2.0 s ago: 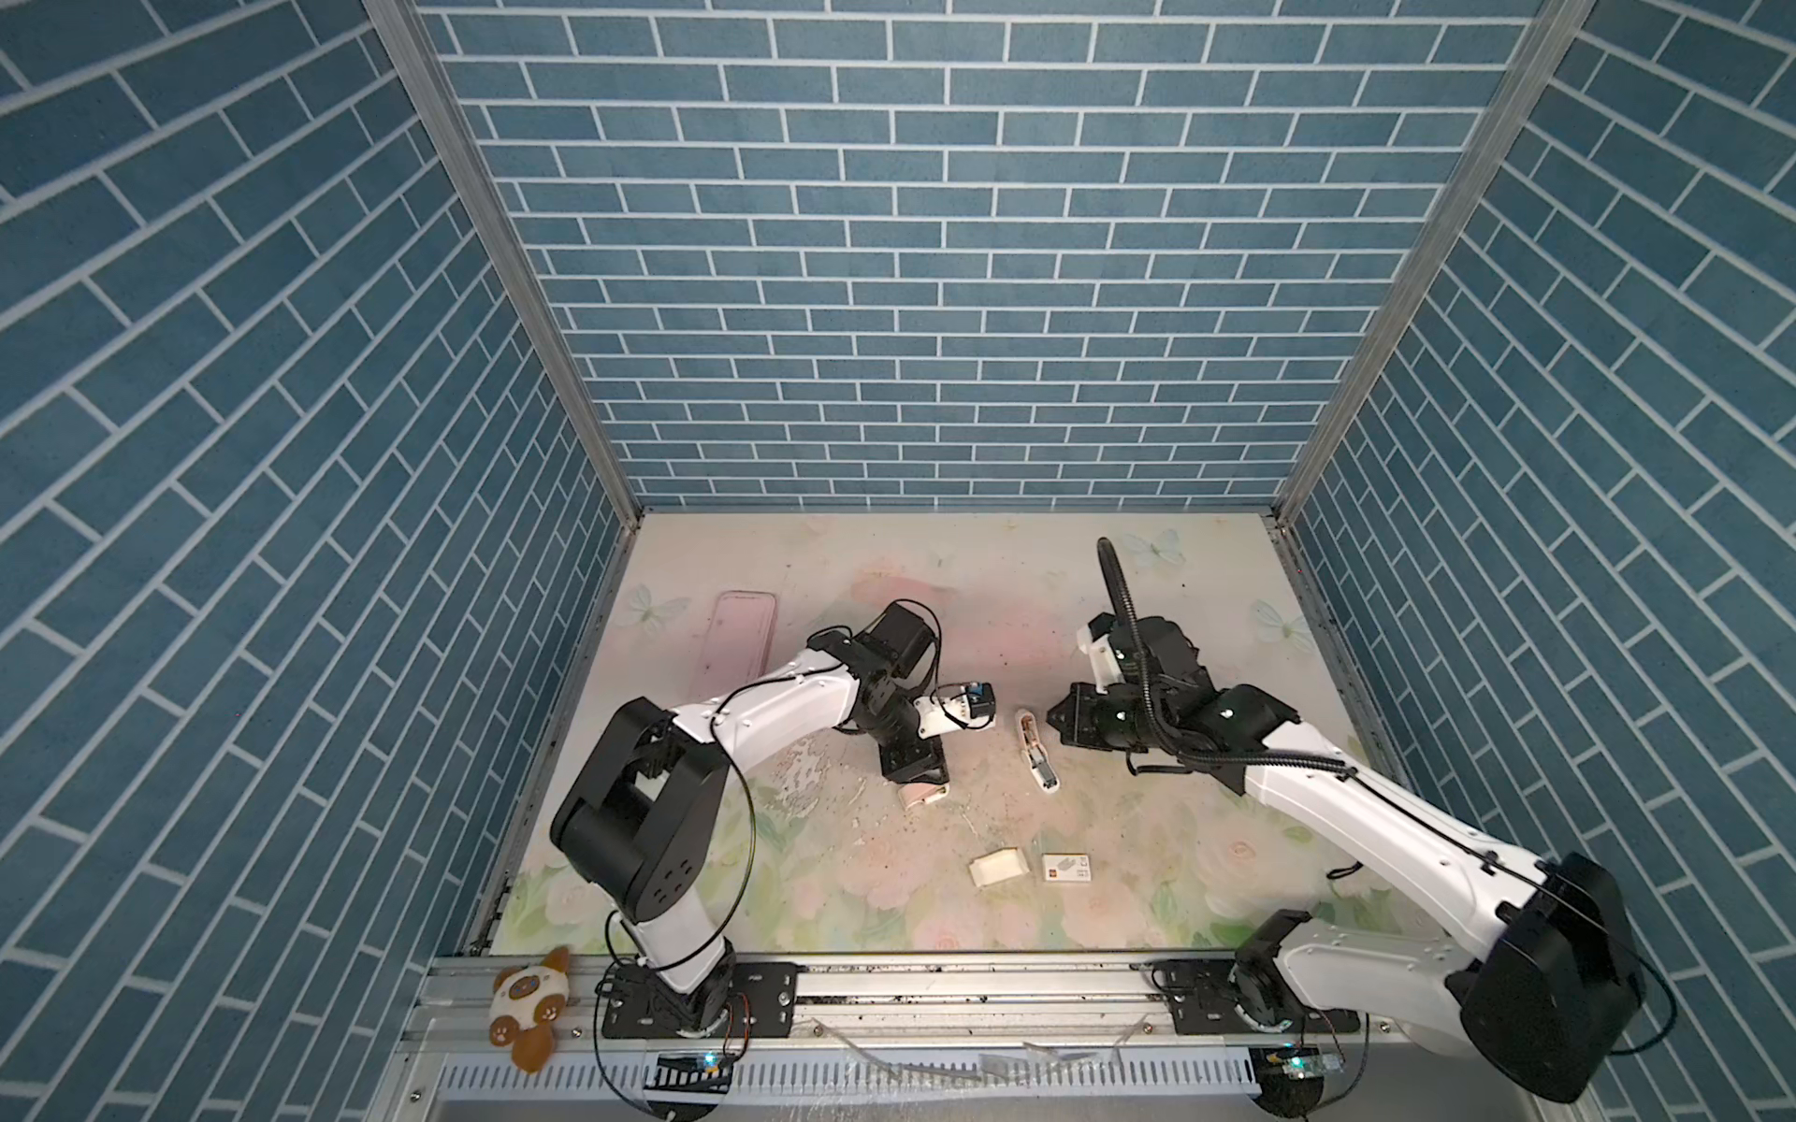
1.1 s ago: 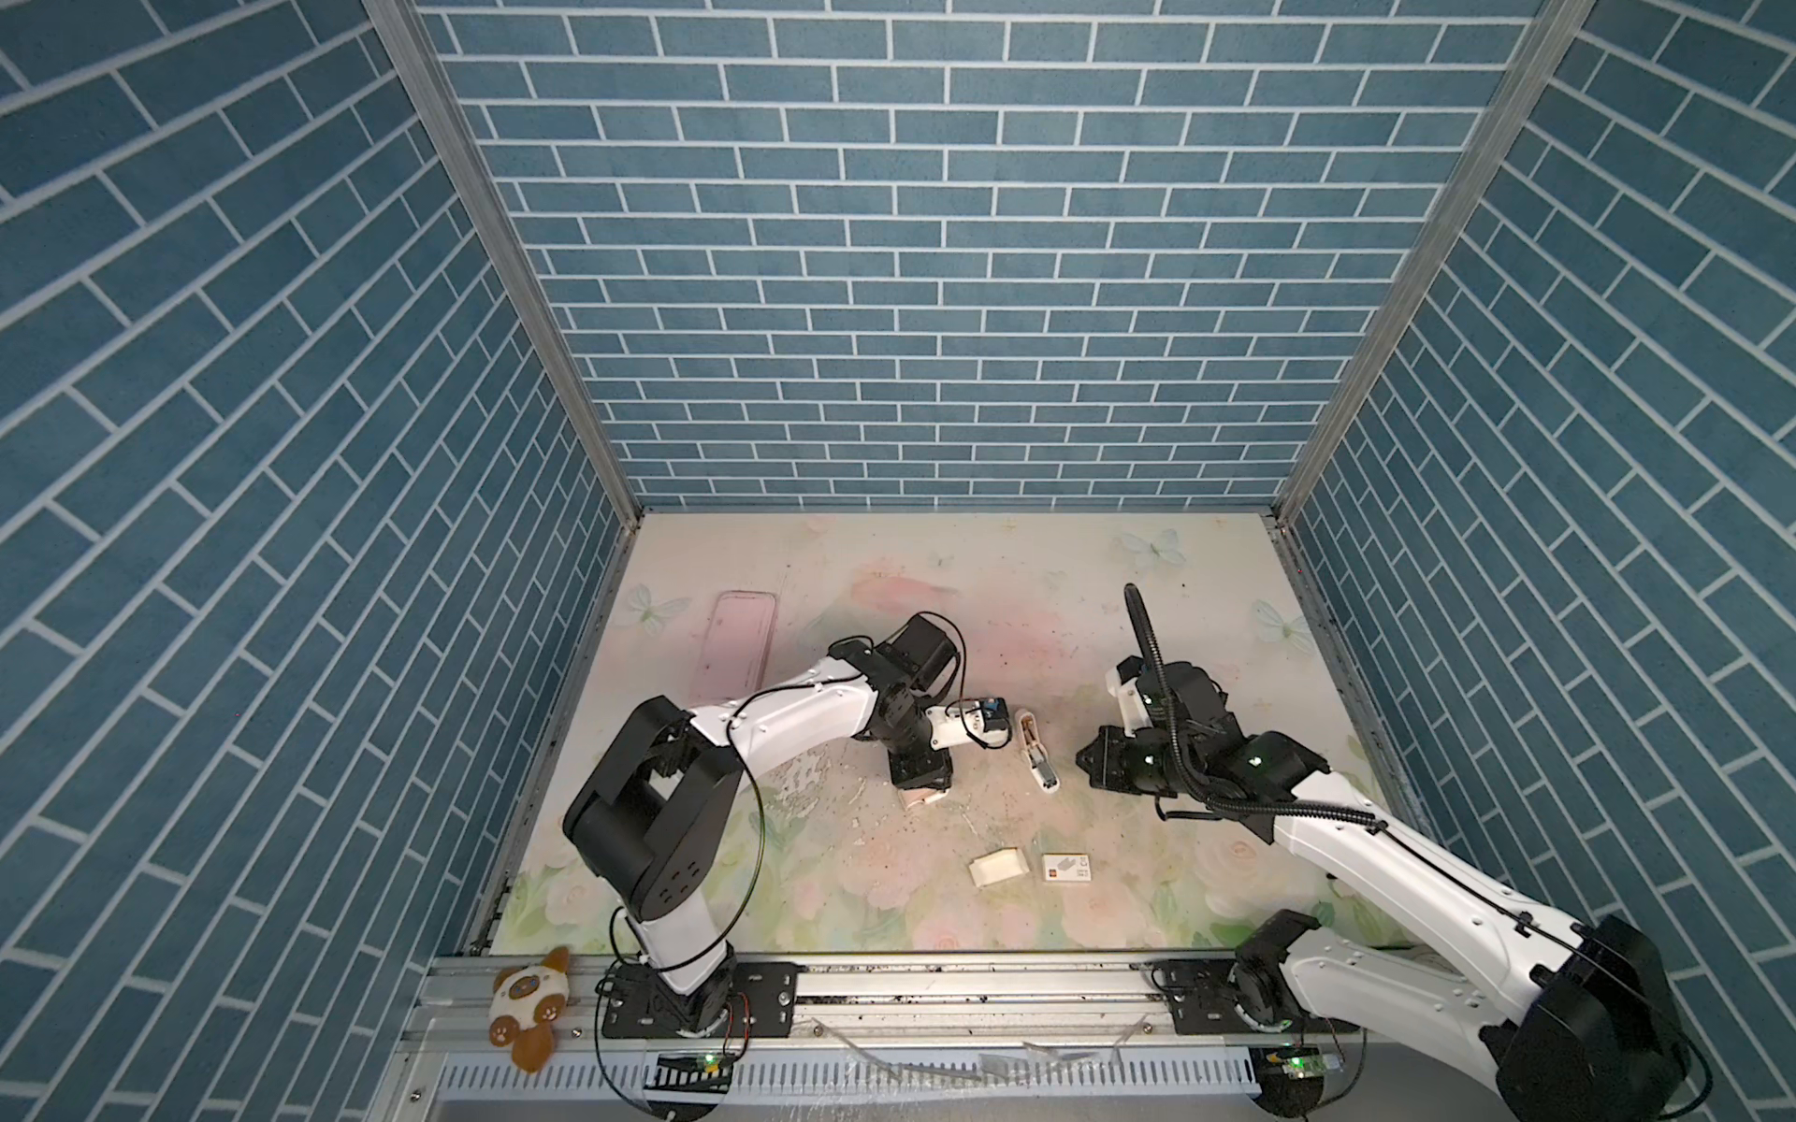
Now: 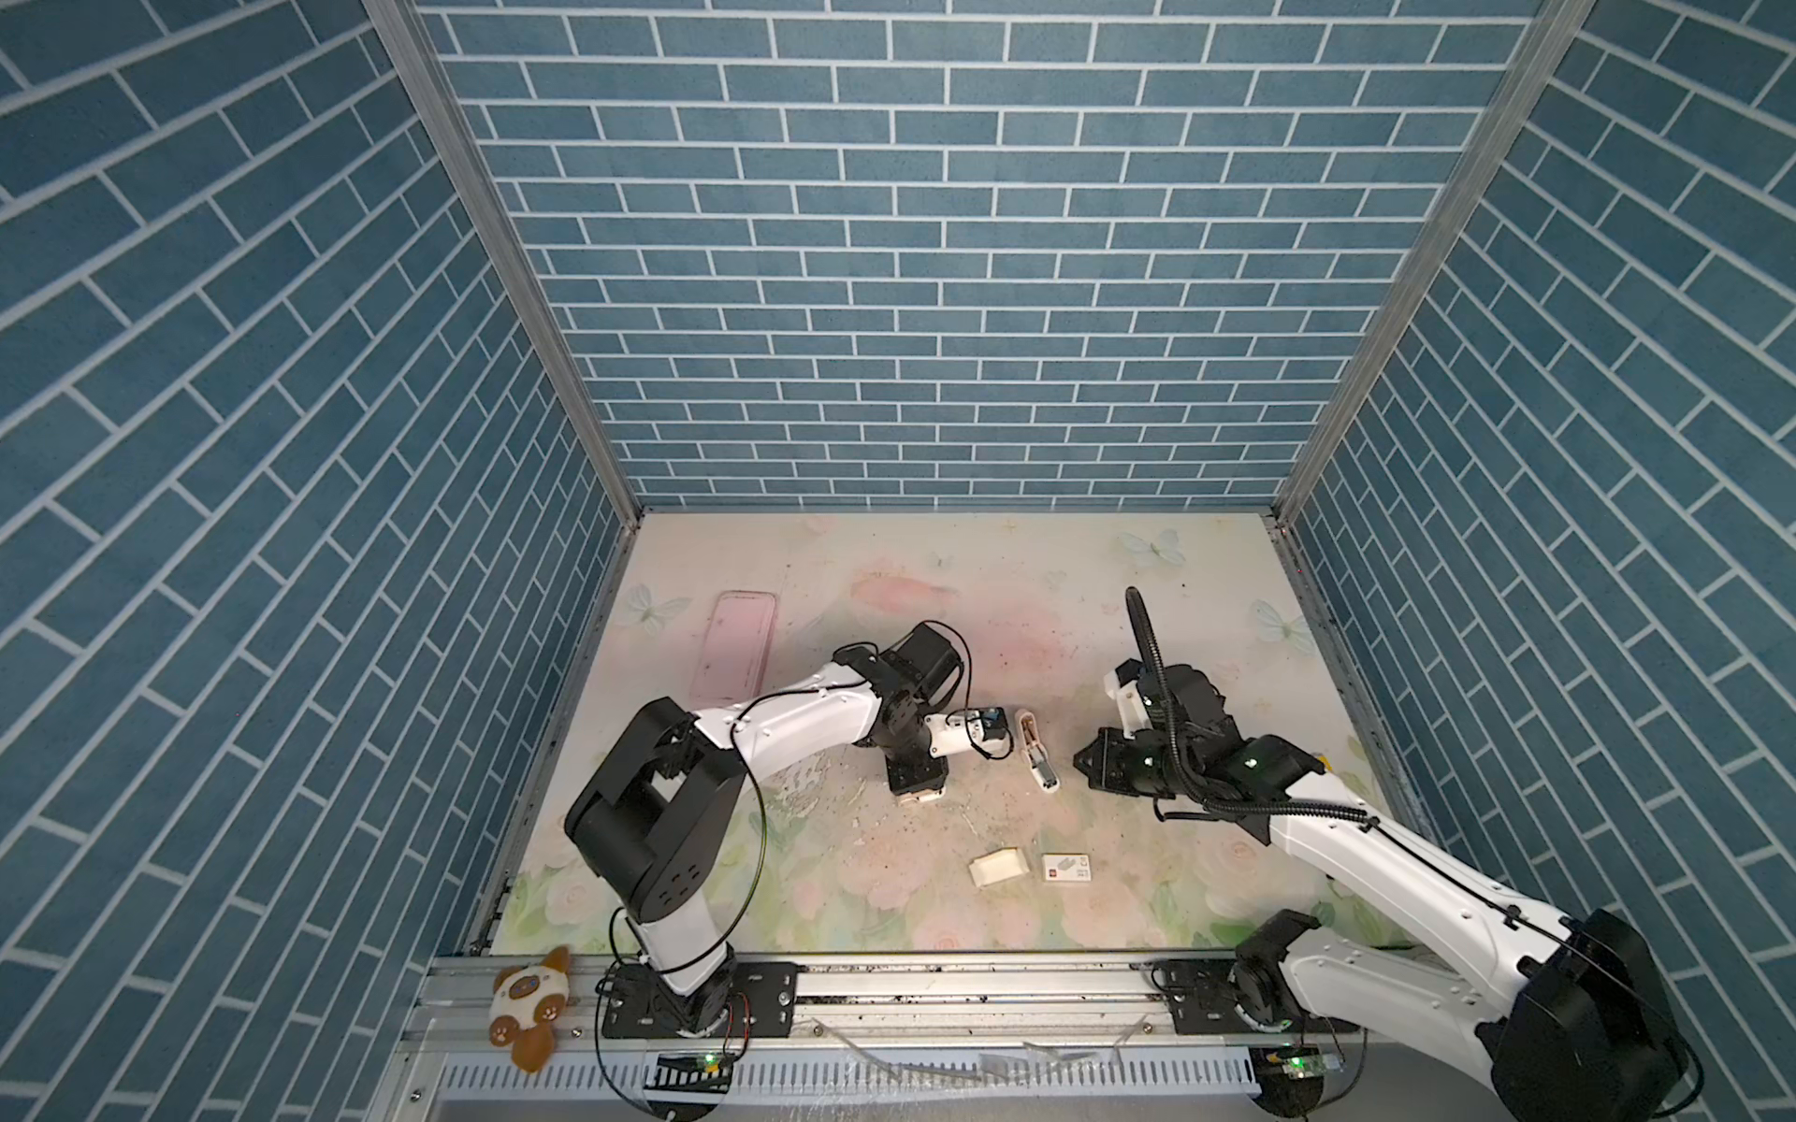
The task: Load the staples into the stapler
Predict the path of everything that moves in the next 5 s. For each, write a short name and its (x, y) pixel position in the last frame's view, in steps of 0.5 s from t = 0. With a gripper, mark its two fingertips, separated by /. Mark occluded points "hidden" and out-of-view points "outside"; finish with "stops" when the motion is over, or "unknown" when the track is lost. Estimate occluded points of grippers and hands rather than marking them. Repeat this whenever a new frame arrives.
robot's left gripper: (935, 771)/(938, 786) (934, 773)/(937, 789) (936, 774)/(938, 790) (936, 776)/(938, 791) (935, 779)/(936, 795) (935, 783)/(936, 798) (936, 777)/(938, 792) (933, 773)/(935, 789) (922, 772)/(925, 804) (929, 758)/(933, 797) (915, 717)/(924, 759)

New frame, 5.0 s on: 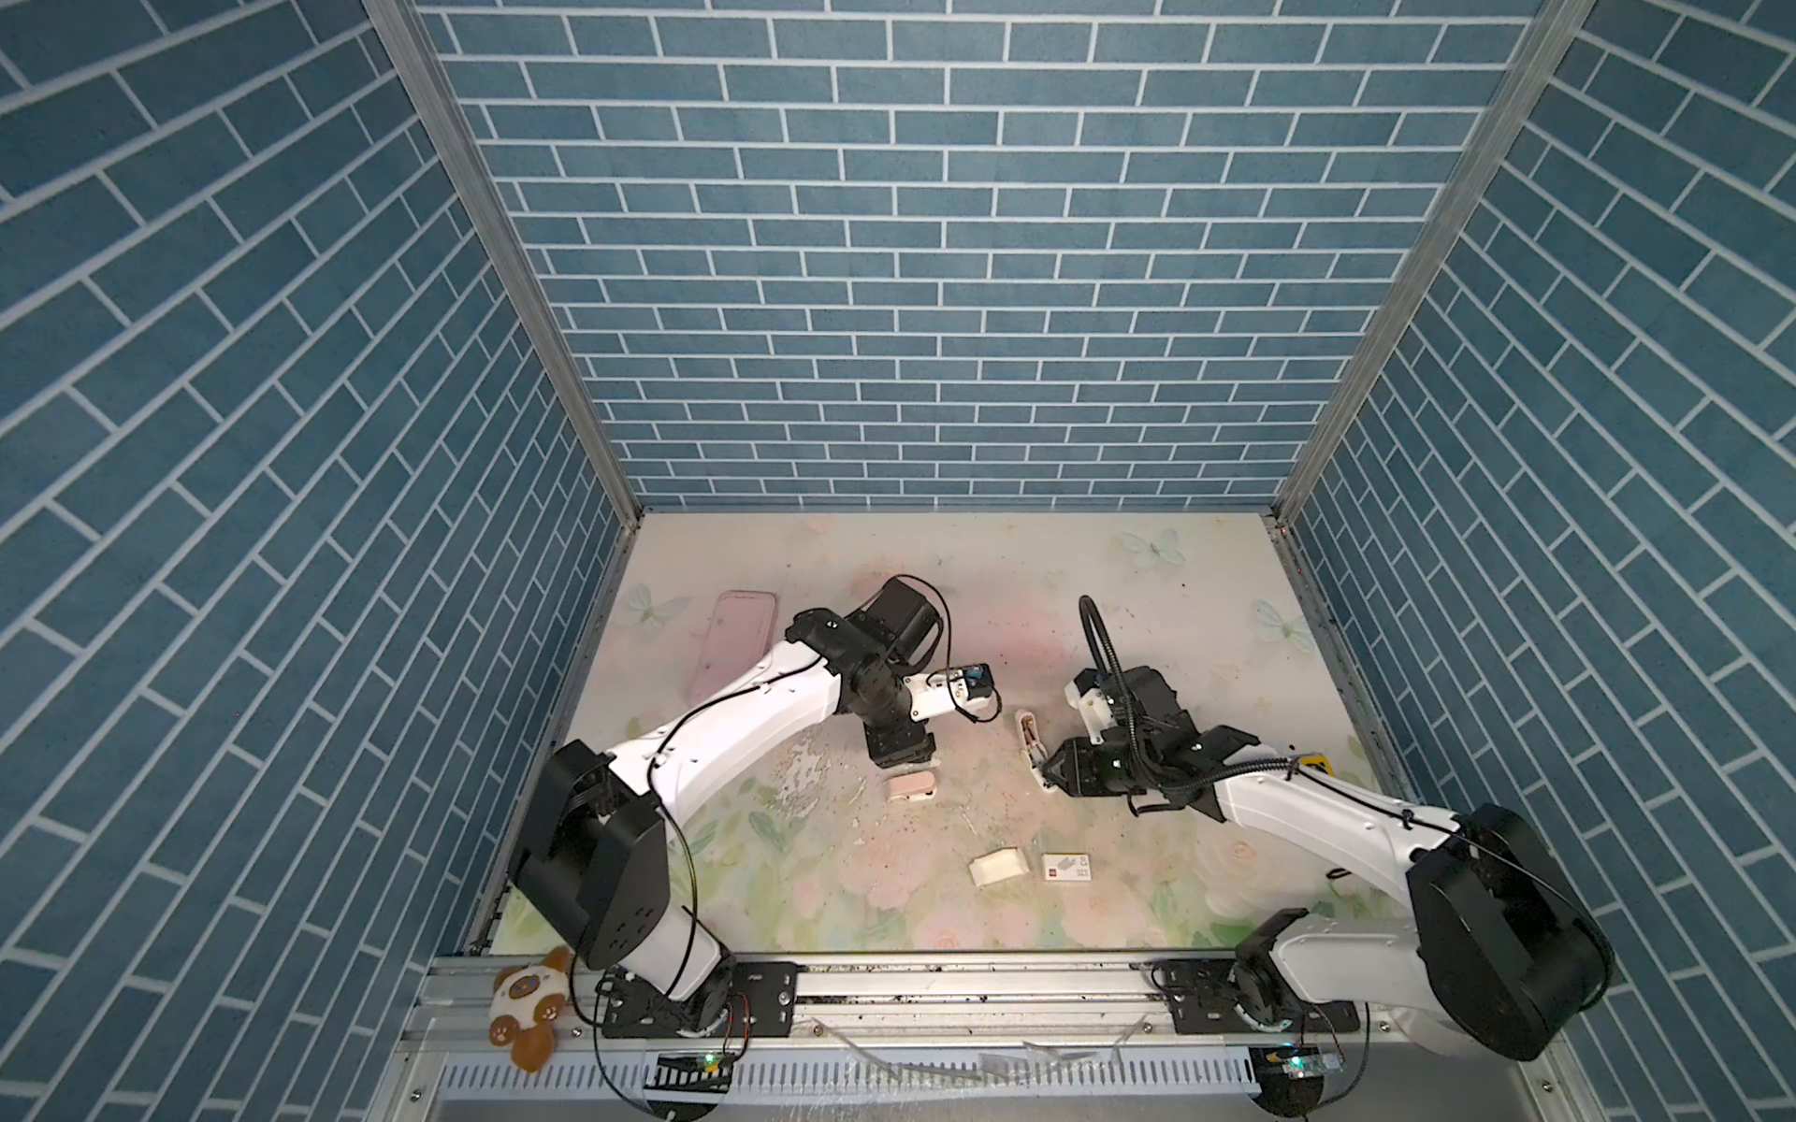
robot's left gripper: (915, 717)/(924, 759) (905, 711)/(916, 753) (900, 710)/(911, 752) (897, 715)/(907, 756) (902, 706)/(913, 748) (915, 672)/(931, 722) (928, 654)/(946, 703) (929, 657)/(947, 706) (930, 666)/(947, 716) (962, 699)/(972, 748) (985, 709)/(992, 759)
robot's right gripper: (1043, 772)/(1059, 771) (1032, 763)/(1049, 761) (1029, 768)/(1046, 764) (1018, 765)/(1035, 759) (1018, 752)/(1036, 745) (1011, 770)/(1023, 768) (1003, 788)/(1014, 787) (1017, 776)/(1027, 776) (1029, 773)/(1040, 773) (1075, 753)/(1090, 757) (1072, 748)/(1085, 755)

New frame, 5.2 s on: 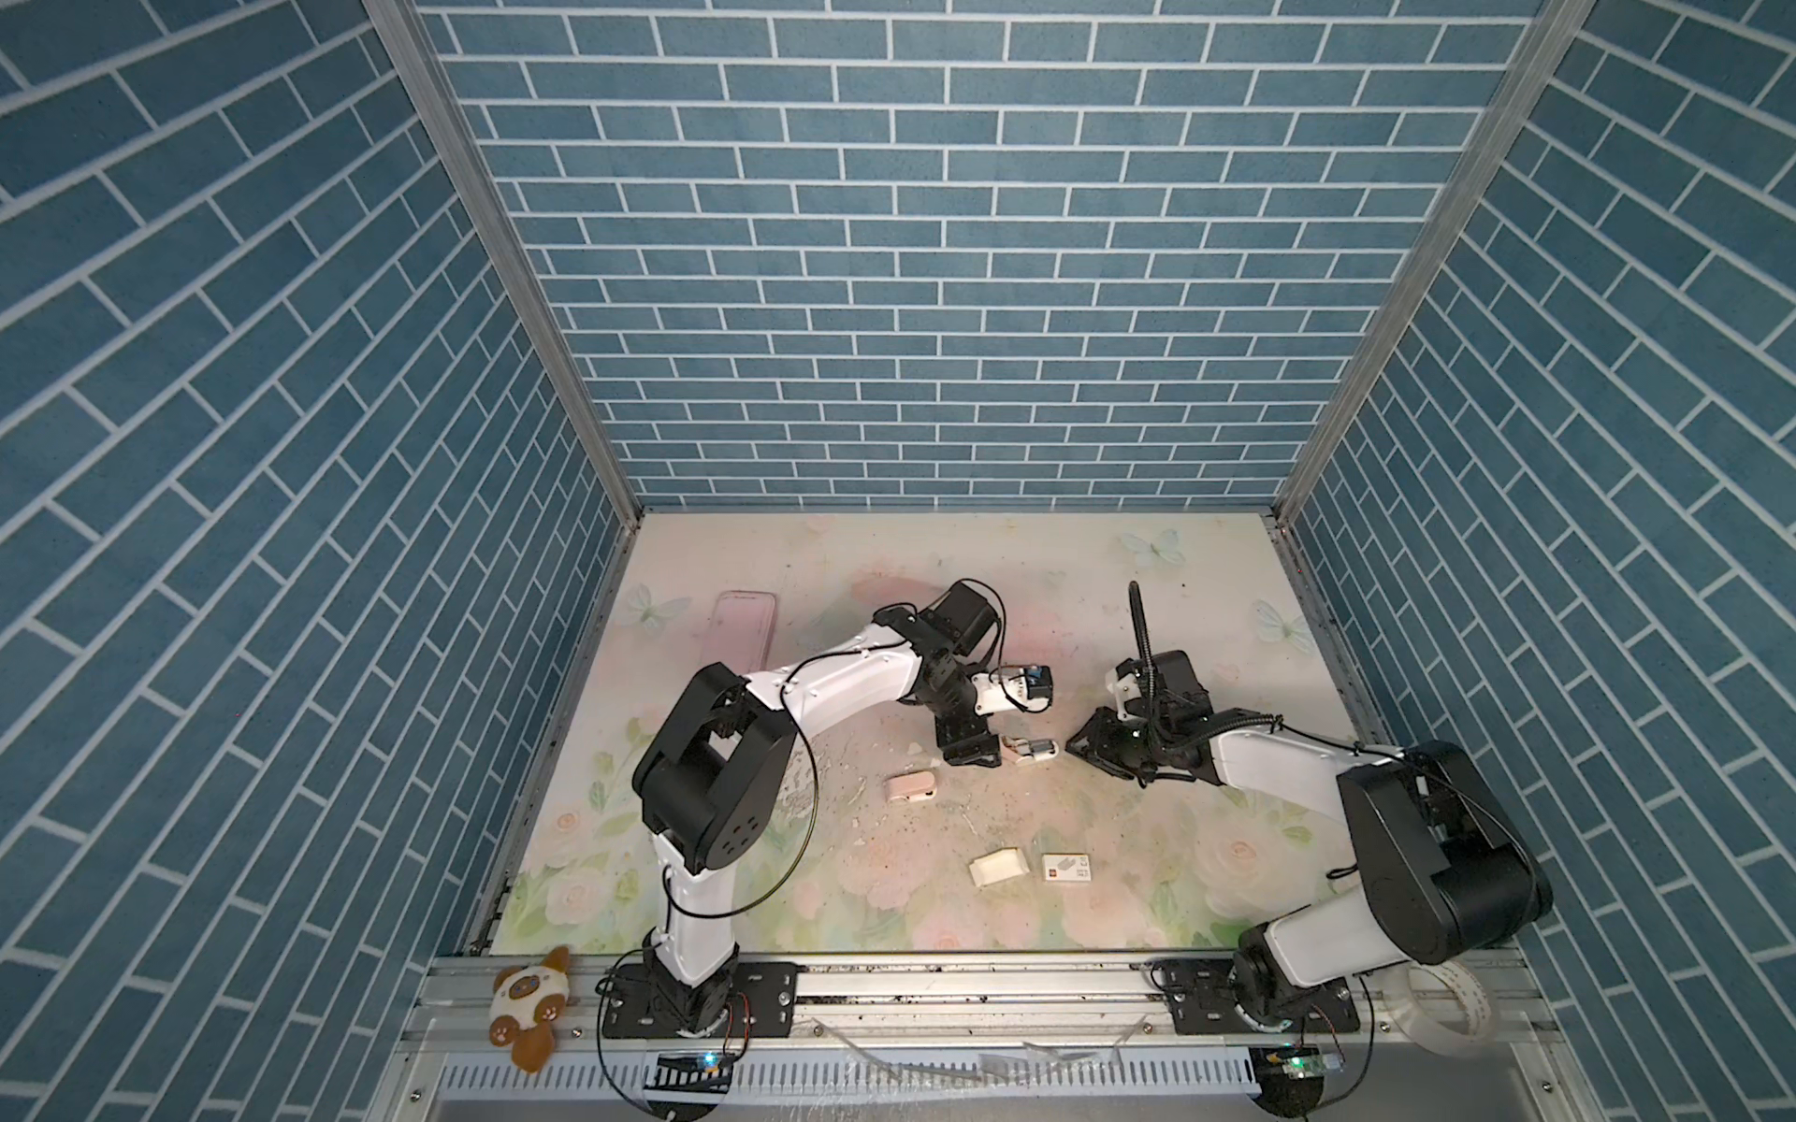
robot's left gripper: (990, 716)/(996, 764) (999, 715)/(1005, 753) (999, 719)/(1004, 758) (998, 726)/(1003, 764) (996, 733)/(1000, 767) (991, 745)/(995, 777) (983, 746)/(986, 783) stops
robot's right gripper: (1068, 746)/(1081, 752) (1062, 739)/(1073, 745) (1055, 739)/(1063, 744) (1054, 743)/(1058, 745) (1050, 738)/(1052, 739) (1038, 742)/(1040, 744) (1039, 743)/(1045, 746) (1043, 750)/(1048, 753) stops

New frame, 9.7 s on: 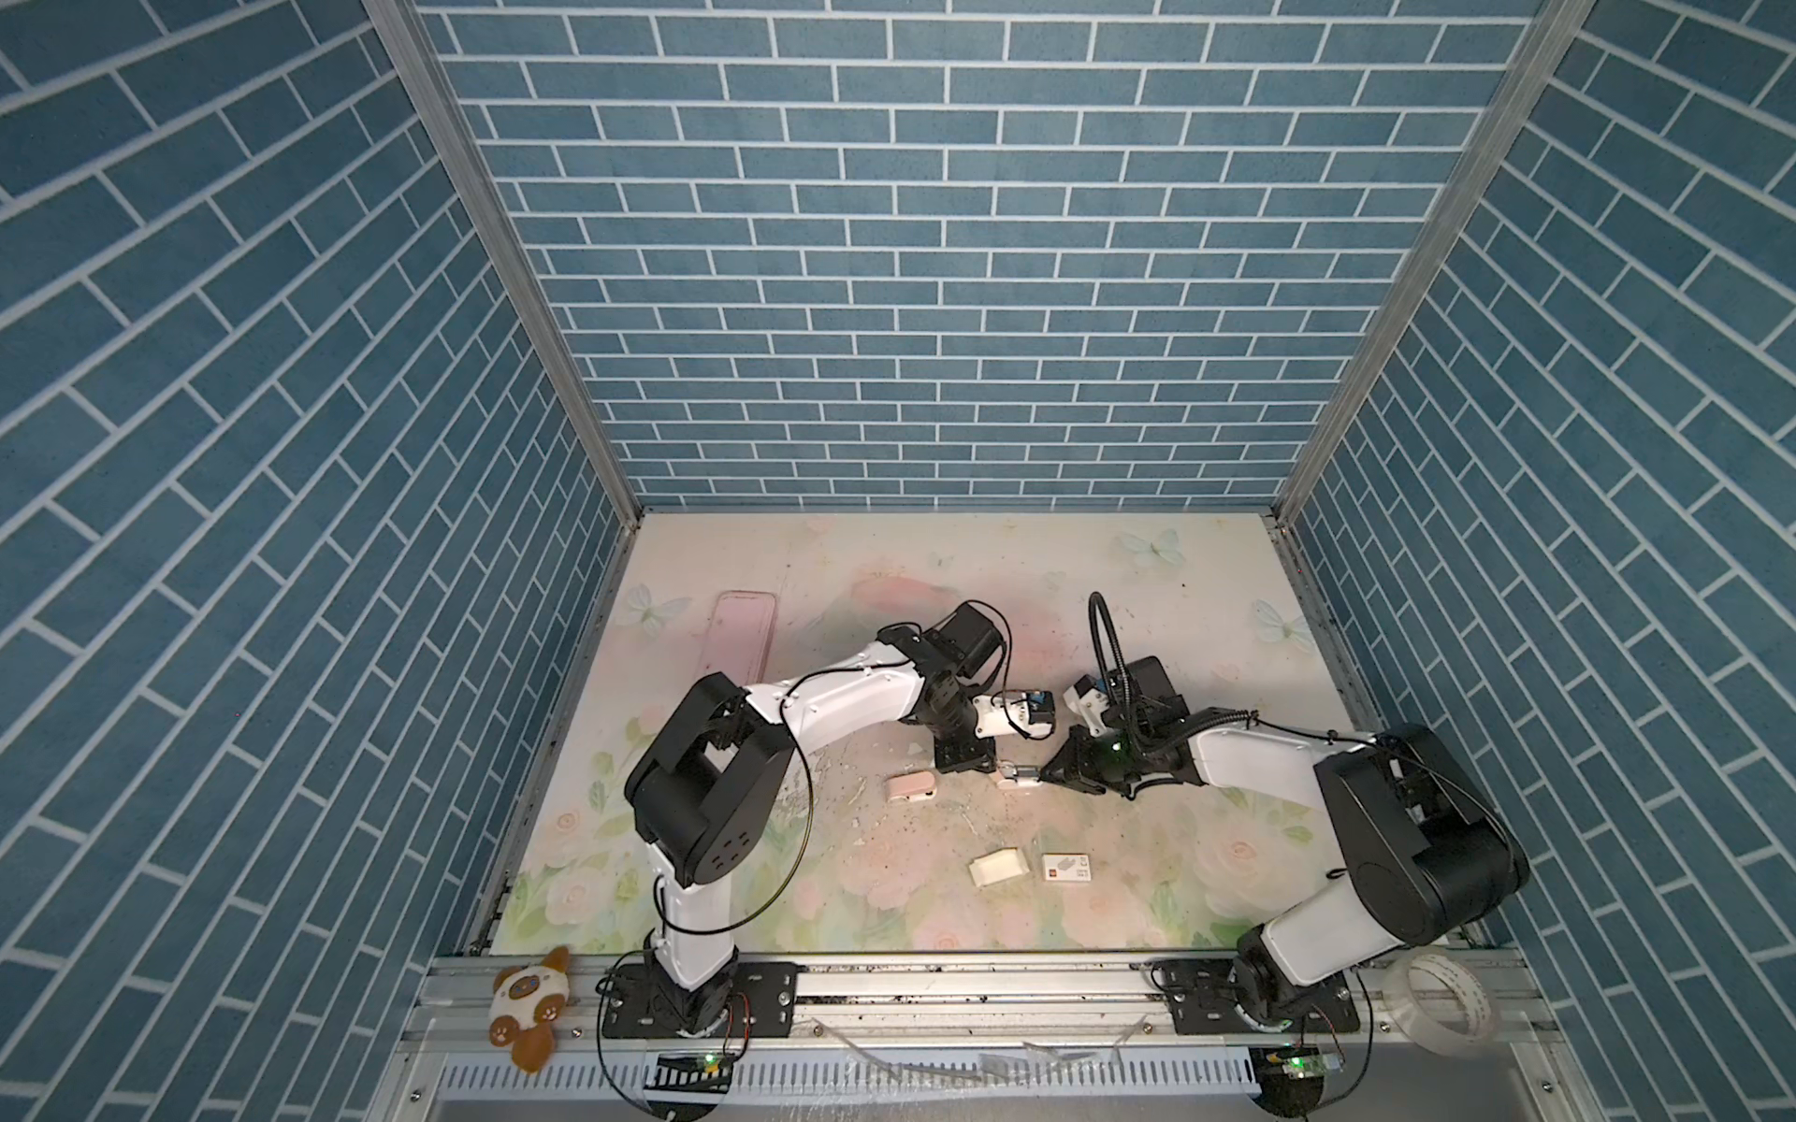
robot's left gripper: (990, 754)/(991, 770) (990, 753)/(992, 769) (990, 753)/(992, 769) (991, 753)/(993, 769) (995, 753)/(996, 769) (1004, 753)/(1005, 769) (1016, 754)/(1017, 769) (1018, 757)/(1019, 772) (1026, 760)/(1026, 775) (1034, 764)/(1034, 779) (1038, 769)/(1037, 785)
robot's right gripper: (1041, 776)/(1043, 776) (1046, 777)/(1050, 779) (1046, 775)/(1051, 777) (1044, 773)/(1048, 775) (1043, 773)/(1044, 774) (1043, 773)/(1044, 774) (1045, 775)/(1046, 775) (1063, 771)/(1064, 771) (1092, 775)/(1093, 775) (1132, 774)/(1133, 775) (1148, 783)/(1149, 783)

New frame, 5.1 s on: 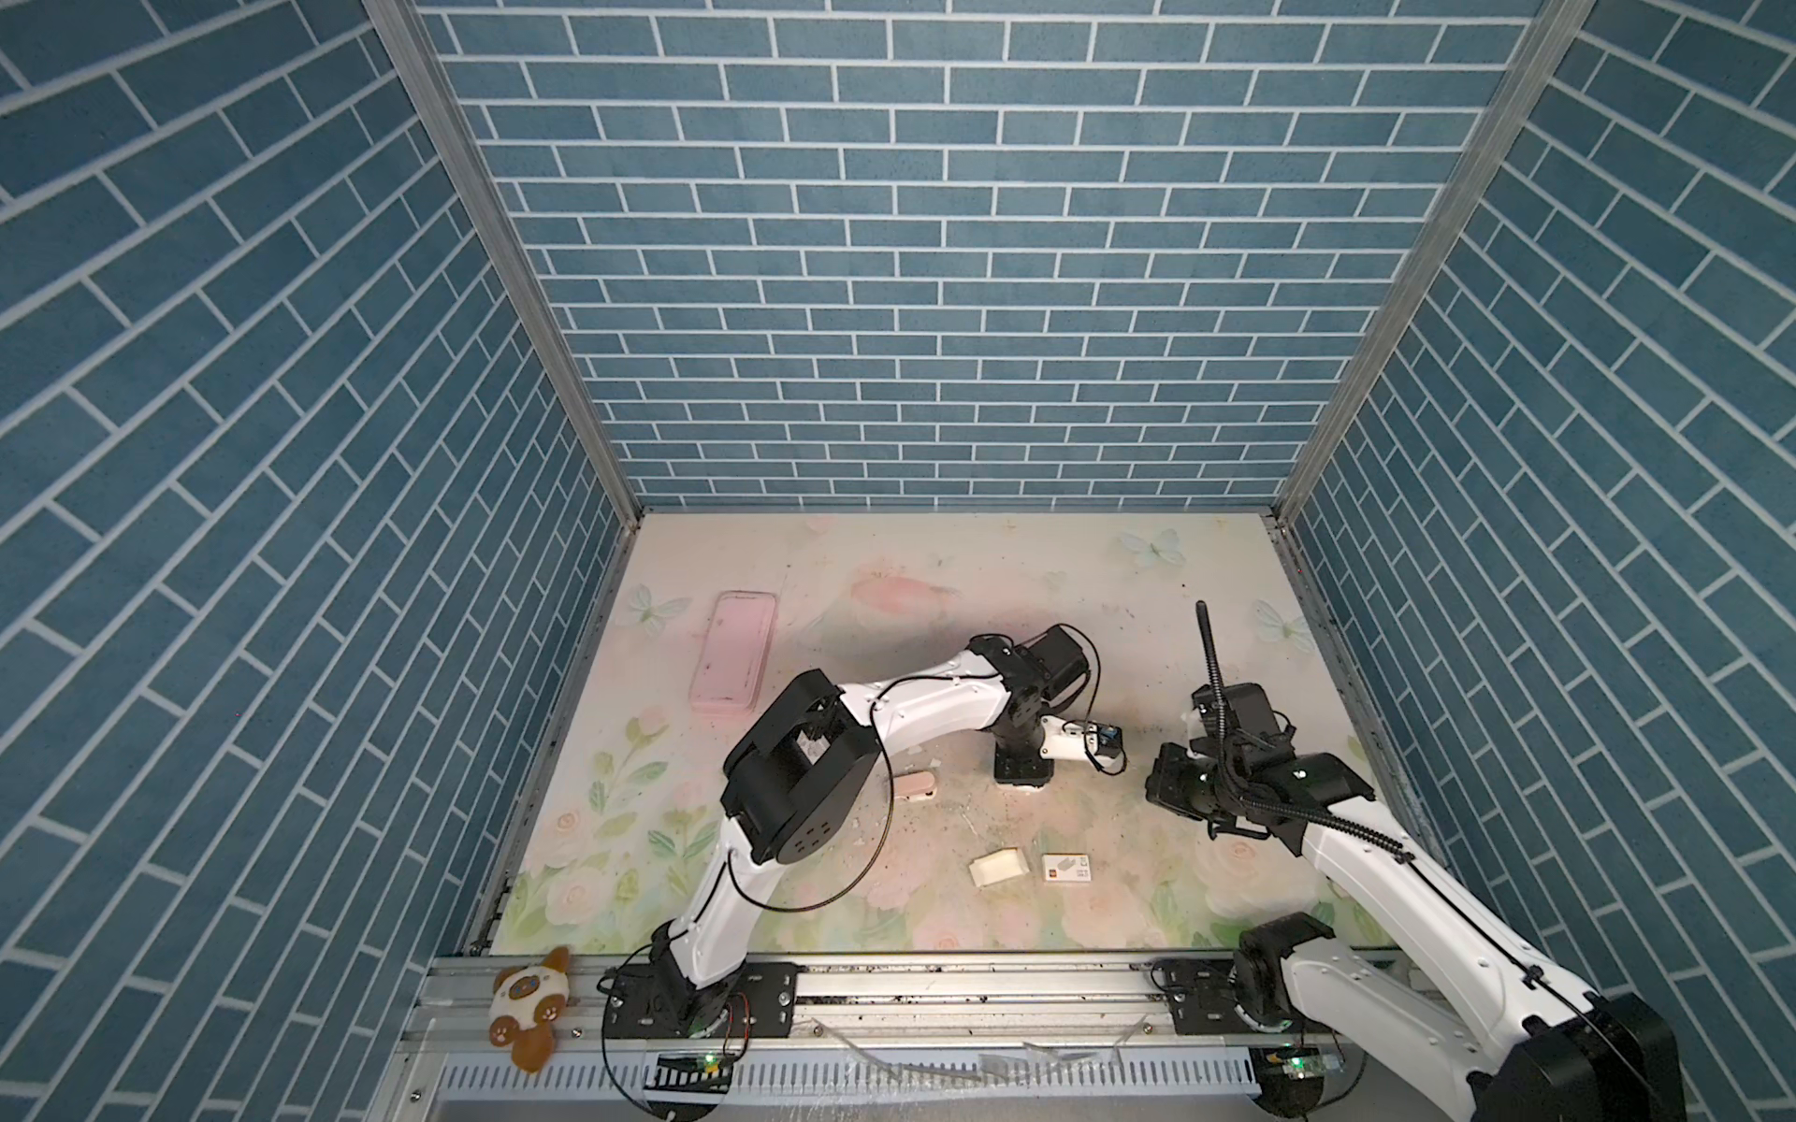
robot's left gripper: (1038, 769)/(1037, 785) (1039, 771)/(1038, 787) (1038, 773)/(1038, 789) (1037, 776)/(1037, 792) (1038, 773)/(1038, 789) (1038, 773)/(1037, 789) (1037, 774)/(1036, 790) (1032, 777)/(1031, 797) (1026, 778)/(1025, 811) (1021, 757)/(1017, 819) (935, 675)/(954, 741)
robot's right gripper: (1149, 783)/(1150, 783) (1152, 783)/(1152, 783) (1153, 789)/(1154, 789) (1157, 794)/(1158, 794) (1159, 793)/(1160, 793) (1159, 795)/(1160, 795) (1159, 794)/(1160, 795) (1159, 794)/(1160, 795) (1158, 794)/(1162, 795) (1152, 760)/(1176, 769) (1184, 681)/(1255, 703)

